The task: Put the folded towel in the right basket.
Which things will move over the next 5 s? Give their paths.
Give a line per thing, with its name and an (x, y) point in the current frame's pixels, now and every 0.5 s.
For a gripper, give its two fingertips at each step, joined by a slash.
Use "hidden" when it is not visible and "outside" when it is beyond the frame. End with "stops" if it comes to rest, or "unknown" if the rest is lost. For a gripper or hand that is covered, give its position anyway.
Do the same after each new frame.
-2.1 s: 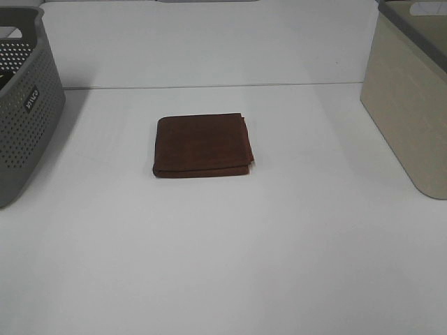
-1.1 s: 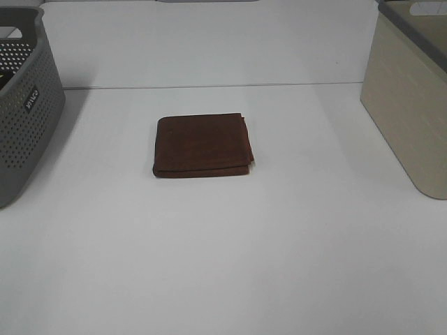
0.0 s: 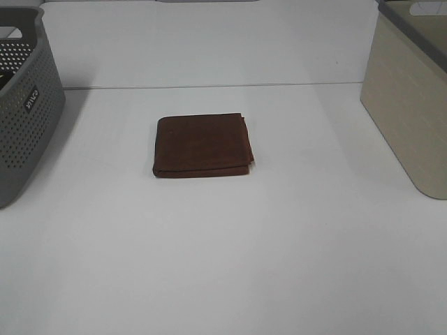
black robot gripper: outside outside outside outside outside outside outside (281, 57)/(316, 64) (264, 90)/(296, 99) (240, 130)/(269, 143) (226, 142)/(246, 149)

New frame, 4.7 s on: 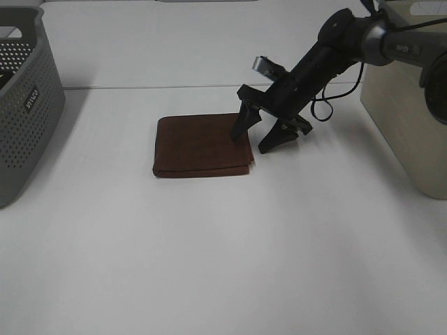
folded brown towel: (203, 145) (201, 145) (229, 102) (258, 55) hidden hidden hidden hidden hidden hidden hidden
black robot gripper: (234, 139)/(262, 152) (222, 143)/(238, 147) (238, 94)/(249, 96) (256, 40)/(262, 42) outside outside outside outside outside outside outside

